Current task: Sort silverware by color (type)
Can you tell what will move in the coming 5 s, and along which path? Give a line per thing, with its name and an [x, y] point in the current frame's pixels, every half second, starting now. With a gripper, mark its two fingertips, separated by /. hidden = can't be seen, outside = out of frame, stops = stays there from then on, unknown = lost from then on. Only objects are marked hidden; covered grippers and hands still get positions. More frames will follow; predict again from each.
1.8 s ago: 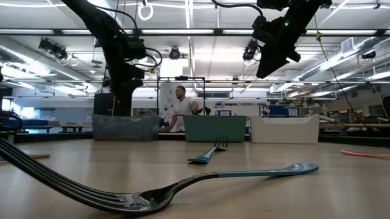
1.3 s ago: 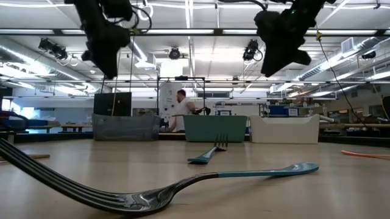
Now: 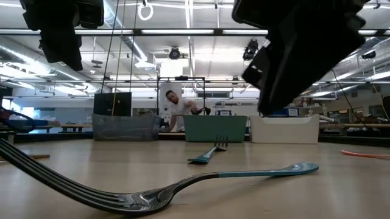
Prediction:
teal-handled fork: [165, 190] [165, 190] [169, 190] [174, 189] [180, 181] [181, 176] [198, 126] [219, 64] [206, 45] [199, 45] [199, 48]
robot's left gripper: [79, 68]/[78, 60] [81, 69]/[81, 61] [80, 70]/[80, 63] [81, 71]/[81, 64] [82, 71]/[82, 64] [86, 72]/[86, 65] [89, 73]/[90, 67] [141, 57]/[144, 51] [171, 34]/[175, 27] [181, 42]/[183, 35] [185, 44]/[185, 43]
robot's right gripper: [275, 97]/[265, 105] [205, 122]/[194, 125] [220, 158]/[206, 156] [243, 150]/[229, 152] [229, 140]/[218, 140] [222, 168]/[213, 166] [214, 146]/[214, 147] [203, 57]/[203, 58] [200, 41]/[200, 41] [198, 45]/[198, 45] [197, 48]/[198, 48]

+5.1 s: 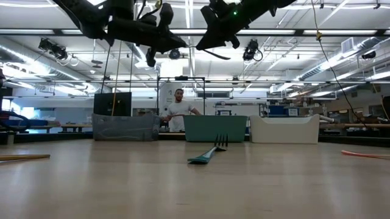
teal-handled fork: [199, 48] [195, 48] [183, 50] [180, 47] [177, 44] [193, 36] [200, 36] [221, 47] [259, 77] [272, 102] hidden
robot's left gripper: [185, 44]/[185, 44] [184, 43]/[184, 43] [170, 46]/[170, 46] [139, 57]/[139, 57] [160, 41]/[160, 41] [182, 27]/[182, 27] [187, 25]/[187, 25] [182, 31]/[184, 28] [181, 33]/[182, 30] [179, 49]/[181, 47] [173, 57]/[175, 54]
robot's right gripper: [198, 48]/[198, 48] [197, 47]/[199, 48] [208, 41]/[211, 43] [214, 42]/[217, 43] [220, 34]/[222, 35] [203, 30]/[204, 34] [200, 41]/[201, 43] [215, 53]/[216, 53] [267, 80]/[267, 80] [285, 111]/[285, 111] [290, 114]/[291, 113]

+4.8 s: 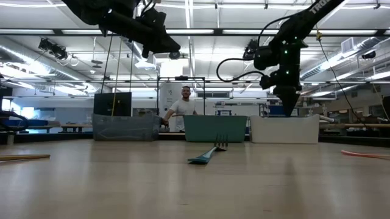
red-handled spoon: [373, 156] [373, 156] [373, 156] [373, 156] [372, 156] [360, 148] [303, 107] [245, 66] [206, 44] [196, 49] [176, 64]
robot's left gripper: [179, 51]/[180, 48] [160, 75]/[161, 72] [133, 91]/[134, 88] [123, 83]/[123, 78] [127, 63]/[127, 57] [132, 56]/[132, 48] [146, 61]/[148, 56] [188, 34]/[190, 28] [190, 35]/[192, 30] [193, 48]/[195, 44] [192, 46]/[192, 46]
robot's right gripper: [288, 117]/[289, 116] [288, 104]/[290, 104] [302, 94]/[306, 95] [363, 102]/[369, 103] outside outside [373, 128]/[373, 128] [224, 44]/[224, 44] [203, 47]/[203, 47] [191, 52]/[191, 52] [191, 52]/[193, 54]

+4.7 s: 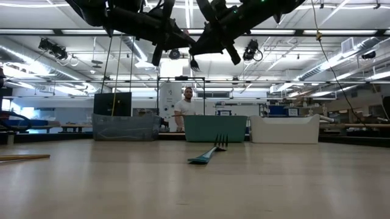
red-handled spoon: [191, 52] [166, 72] [141, 92] [121, 108] hidden hidden hidden hidden hidden hidden hidden
robot's left gripper: [194, 45]/[194, 44] [180, 53]/[180, 53] [133, 91]/[133, 91] [128, 108]/[129, 108] [130, 105]/[133, 107] [126, 85]/[129, 84] [85, 91]/[88, 89] [43, 73]/[47, 66] outside outside outside
robot's right gripper: [191, 53]/[192, 53] [194, 50]/[198, 54] [202, 51]/[205, 54] [206, 56]/[209, 59] [208, 61]/[211, 63] [205, 58]/[208, 60] [203, 55]/[206, 58] [201, 48]/[204, 53] [202, 37]/[205, 43] [207, 32]/[210, 39] [208, 32]/[211, 39]

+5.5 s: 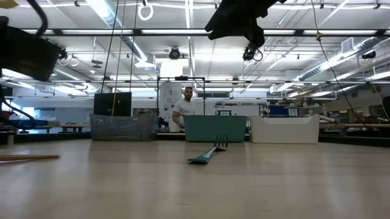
yellow-handled knife: [23, 158] [102, 114] [172, 82] [187, 60] [191, 51] [191, 51] [191, 51] [201, 59] [218, 88] [219, 109] [211, 111]
robot's left gripper: outside [110, 100]/[110, 99] [181, 76]/[181, 75] [191, 52]/[191, 51] [193, 43]/[193, 43] [193, 44]/[193, 43] [194, 44]/[194, 43] [190, 45]/[192, 43] [187, 46]/[191, 43] [184, 58]/[187, 55] [179, 75]/[183, 72]
robot's right gripper: [208, 32]/[211, 38] [205, 17]/[208, 24] [212, 30]/[215, 35] [204, 40]/[206, 44] [199, 37]/[201, 41] [198, 28]/[200, 34] [191, 33]/[193, 38] [194, 40]/[194, 41] [208, 73]/[208, 73] [206, 99]/[207, 99] [209, 78]/[211, 77]

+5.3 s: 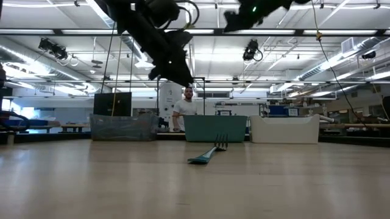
teal-handled fork: [211, 151] [211, 151] [211, 151] [211, 151] [211, 151] [216, 151] [211, 142] [207, 133] [211, 119] [226, 95] [234, 73]
robot's left gripper: [188, 86]/[192, 83] [197, 106]/[203, 101] [203, 128]/[212, 122] [203, 144]/[212, 139] [210, 141]/[219, 135] [211, 158]/[221, 155] [202, 167]/[202, 167] [212, 153]/[213, 153] [223, 127]/[224, 126] [247, 89]/[247, 89] [244, 68]/[244, 68]
robot's right gripper: [223, 36]/[225, 36] outside outside/[243, 2] [238, 2]/[240, 5] [238, 4]/[240, 7] [239, 5]/[240, 9] [239, 6]/[240, 9] [238, 3]/[240, 7] outside outside outside

